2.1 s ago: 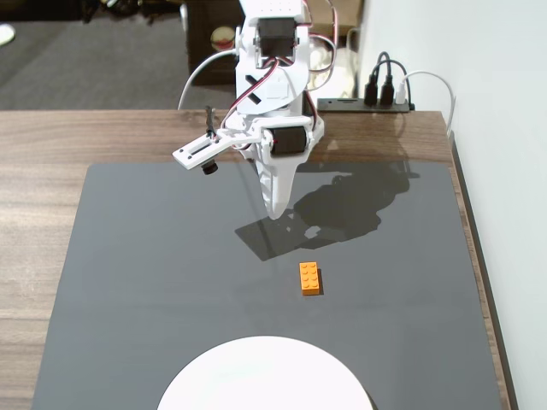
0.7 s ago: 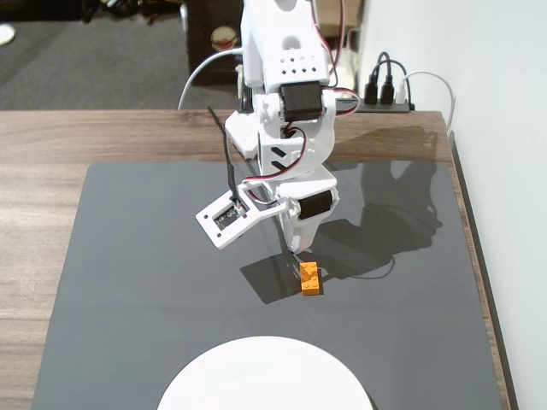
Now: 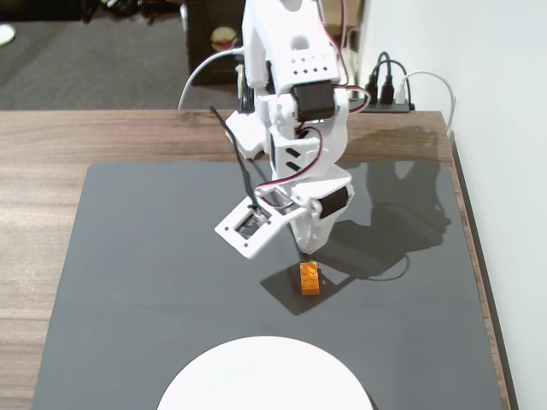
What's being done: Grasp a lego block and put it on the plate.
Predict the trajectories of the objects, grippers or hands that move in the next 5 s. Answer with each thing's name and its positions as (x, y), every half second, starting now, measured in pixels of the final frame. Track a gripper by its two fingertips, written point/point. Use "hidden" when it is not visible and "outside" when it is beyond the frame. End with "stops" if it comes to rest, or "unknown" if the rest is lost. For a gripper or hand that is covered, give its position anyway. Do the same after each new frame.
gripper: (309, 251)/(309, 251) (319, 250)/(319, 250) (318, 239)/(318, 239) (307, 225)/(307, 225) (307, 235)/(307, 235) (305, 239)/(305, 239) (298, 246)/(298, 246) (299, 247)/(310, 247) (301, 246)/(348, 244) (294, 256)/(344, 256) (293, 272)/(342, 273)

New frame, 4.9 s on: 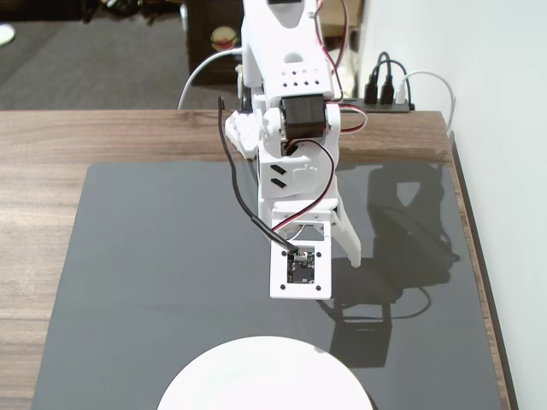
orange lego block: hidden (312, 278) (312, 278) (315, 278) hidden hidden hidden (284, 260) (266, 307) hidden hidden
gripper: (293, 269)/(342, 270) (298, 279)/(346, 278) (298, 282)/(328, 282) (302, 283)/(313, 283) (301, 282)/(312, 282) (300, 260)/(311, 260) (295, 245)/(307, 245) (277, 262)/(290, 262) (251, 323)/(264, 324) (253, 361)/(266, 363) (260, 367)/(272, 368)

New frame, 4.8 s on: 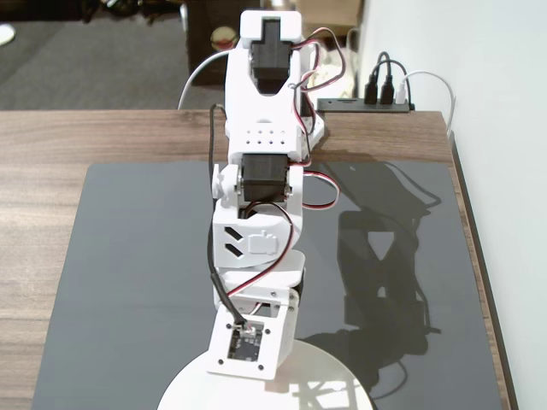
gripper: (256, 366)/(268, 367) (260, 368)/(292, 371) (261, 348)/(294, 352) (280, 274)/(312, 276) (282, 232)/(282, 232) (289, 228)/(290, 228) (308, 241)/(309, 241) (310, 240)/(310, 240) (302, 238)/(303, 238) (294, 229)/(294, 229) (299, 220)/(300, 220)

